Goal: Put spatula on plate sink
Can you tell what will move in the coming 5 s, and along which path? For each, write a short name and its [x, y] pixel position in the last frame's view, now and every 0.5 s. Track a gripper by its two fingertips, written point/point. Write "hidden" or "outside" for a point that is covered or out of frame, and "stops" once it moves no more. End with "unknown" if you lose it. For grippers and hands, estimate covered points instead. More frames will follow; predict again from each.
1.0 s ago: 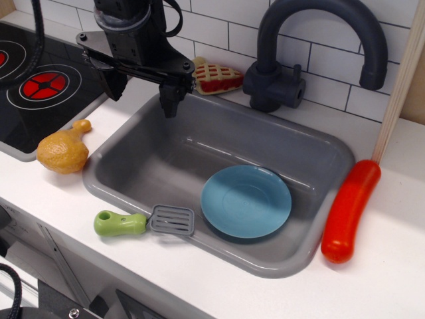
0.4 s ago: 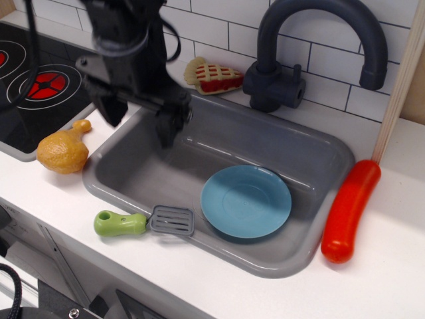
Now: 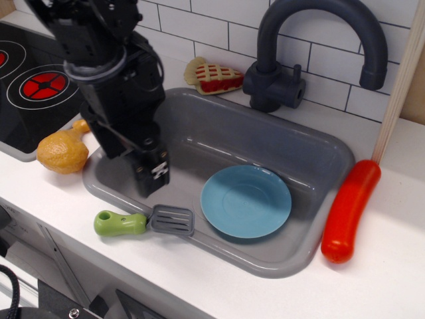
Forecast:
green-handled gray spatula: [144, 222] [144, 222] [143, 221] [141, 218] [138, 216] [138, 215] [162, 190] [205, 177] [228, 182] [239, 185] [249, 195]
black robot gripper: [113, 158]/[146, 197] [113, 177]/[137, 221] [113, 191]/[131, 236] [112, 198]/[130, 239] [112, 205]/[129, 242] [122, 213]/[133, 236] [148, 195]/[161, 209] [191, 187]/[208, 197] [212, 195]/[233, 203] [217, 192]/[245, 203] [212, 185]/[259, 203]

